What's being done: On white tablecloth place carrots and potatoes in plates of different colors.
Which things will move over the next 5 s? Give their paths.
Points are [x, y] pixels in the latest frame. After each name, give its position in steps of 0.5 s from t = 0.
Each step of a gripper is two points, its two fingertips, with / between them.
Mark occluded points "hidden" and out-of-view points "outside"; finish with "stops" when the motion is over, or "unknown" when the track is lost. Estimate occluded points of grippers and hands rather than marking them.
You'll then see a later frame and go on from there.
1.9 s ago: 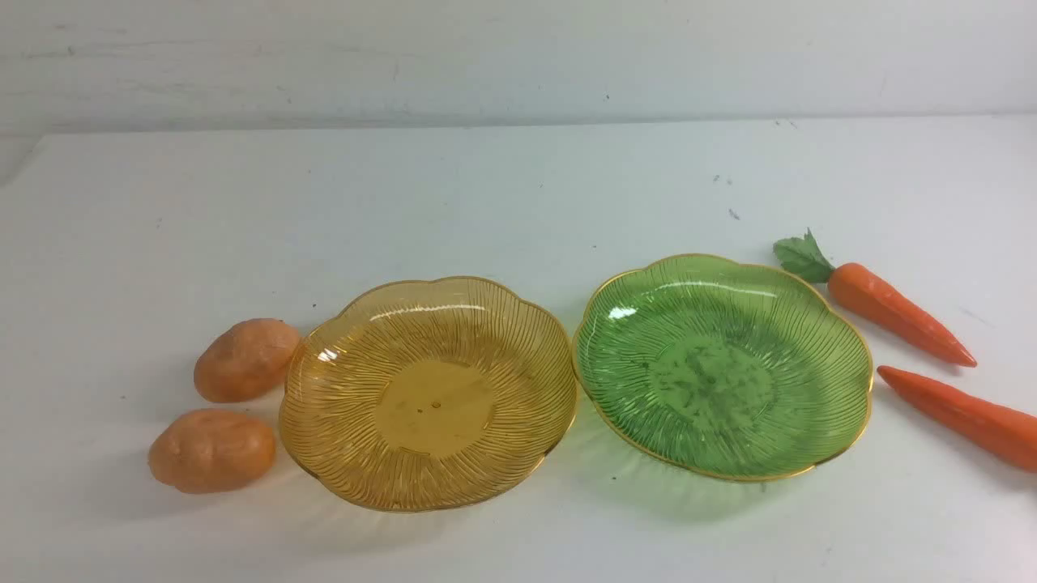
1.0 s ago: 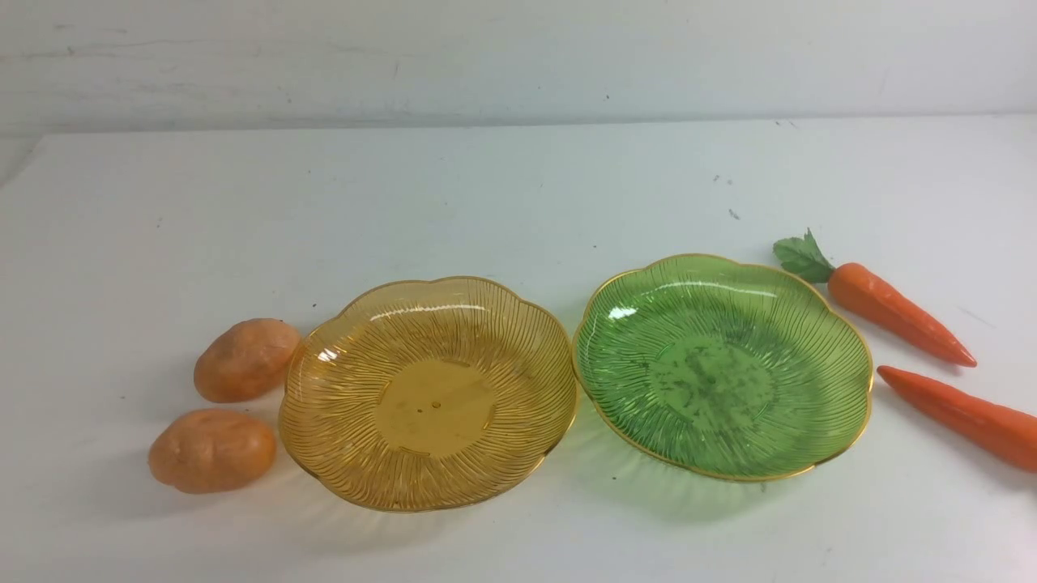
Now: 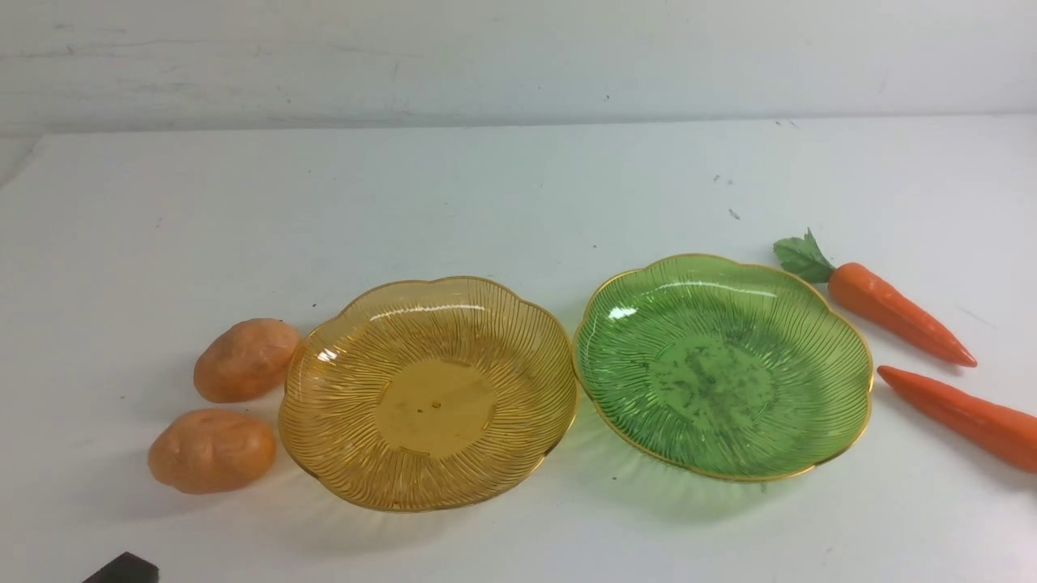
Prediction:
large brown potato: [212, 450] [212, 450] [212, 450] [210, 453] [201, 466] [191, 480] [182, 498] [276, 415] [368, 406] [419, 408] [425, 402]
robot's left gripper: [128, 571]/[128, 571] [135, 555]/[135, 555] [127, 461]/[168, 456] [161, 438]/[252, 411] [140, 478]/[223, 458] [155, 480]/[209, 468] [237, 370]/[291, 363] [384, 369]/[442, 374] [325, 278]/[388, 284] [171, 320]/[185, 321] [204, 343]/[265, 367]

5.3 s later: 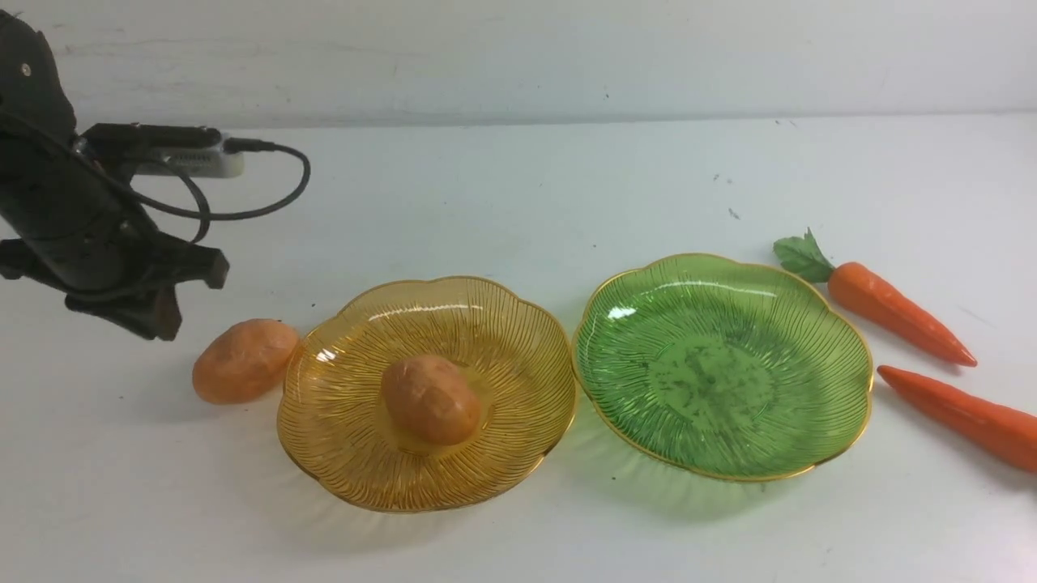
large brown potato: [431, 400] [422, 409] [419, 409] [420, 408] [410, 421] [404, 434] [405, 442] [389, 432] stops
small brown potato: [246, 361] [246, 362] [228, 335] [356, 208] [432, 276] [465, 349] stops
orange carrot with leaves: [992, 426] [992, 426] [992, 426] [992, 426] [992, 426] [992, 426] [992, 426] [996, 425] [945, 354] [807, 290] [704, 369]
robot's left gripper: [211, 364]/[269, 387] [174, 308]/[210, 325] [372, 222]/[405, 224] [435, 333]/[479, 345] [371, 243]/[397, 253] [328, 269]/[328, 269] [342, 272]/[342, 272] [342, 272]/[342, 272] [342, 272]/[342, 272] [349, 273]/[349, 273] [350, 273]/[350, 273]
robot's right gripper: outside outside outside outside outside [969, 387]/[1019, 377] [983, 449]/[1013, 429] [764, 281]/[796, 273] [720, 329]/[769, 303] [858, 285]/[881, 273] [861, 329]/[911, 315]

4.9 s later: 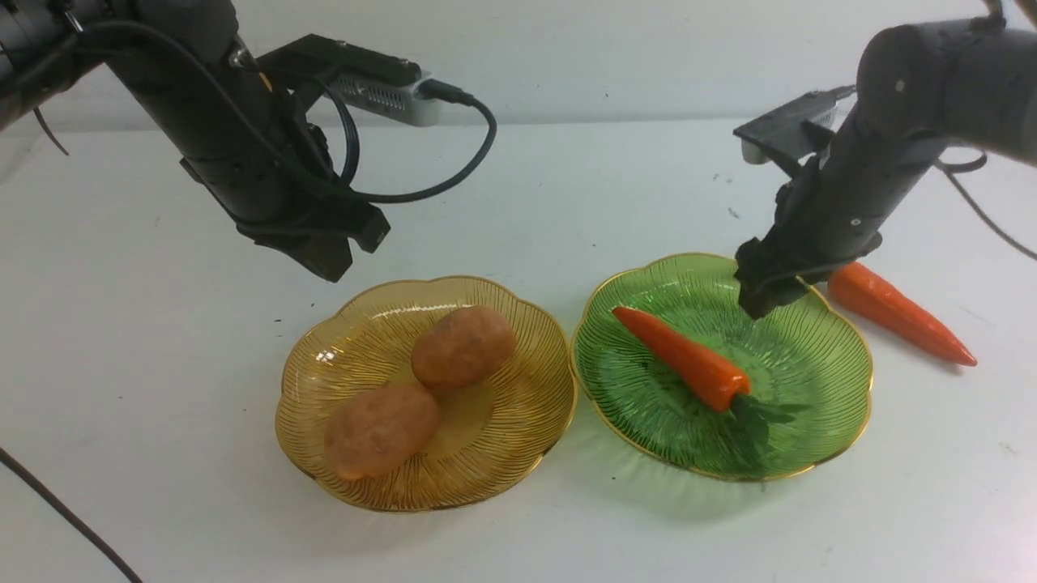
orange carrot with leaves: [878, 301] [878, 301] [873, 280] [843, 222] [734, 351] stops
robot's left gripper: [350, 273]/[350, 273] [350, 273]/[350, 273] [351, 273]/[351, 273] [350, 273]/[350, 273] [341, 272]/[341, 272] [343, 272]/[343, 272] [343, 272]/[343, 272] [343, 272]/[343, 272] [343, 272]/[343, 272] [342, 272]/[342, 272] [325, 242]/[325, 242]
robot's right gripper: [869, 315]/[914, 302] [876, 336]/[899, 328] [832, 246]/[858, 247] [726, 335]/[778, 325] [995, 277]/[997, 277] outside outside outside outside outside outside

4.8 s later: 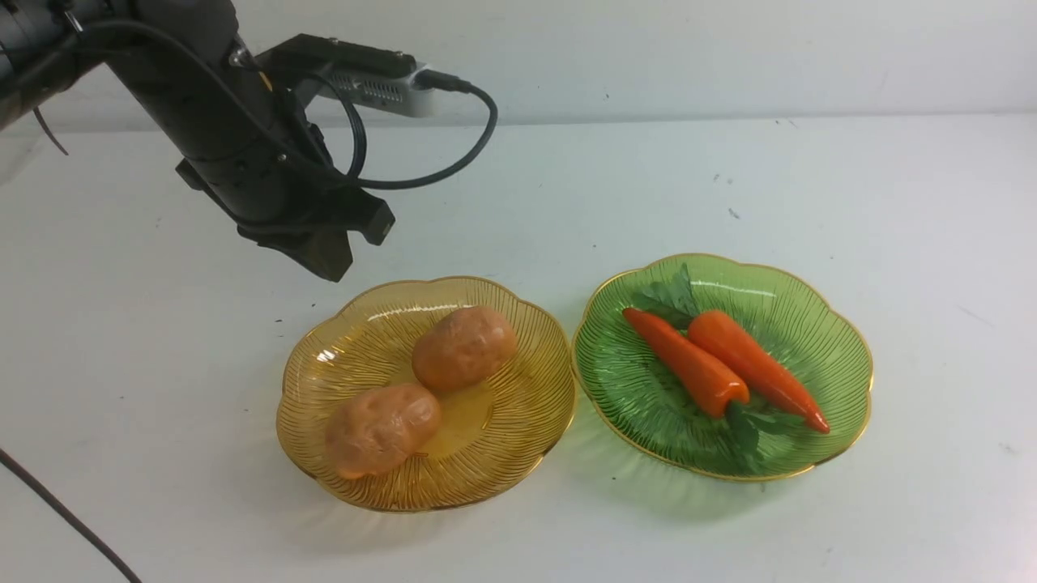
robot's left gripper: [342, 270]/[342, 270] [255, 196]/[255, 196] [78, 481]/[78, 481] outside [93, 488]/[93, 488] [100, 541]/[100, 541] outside stops

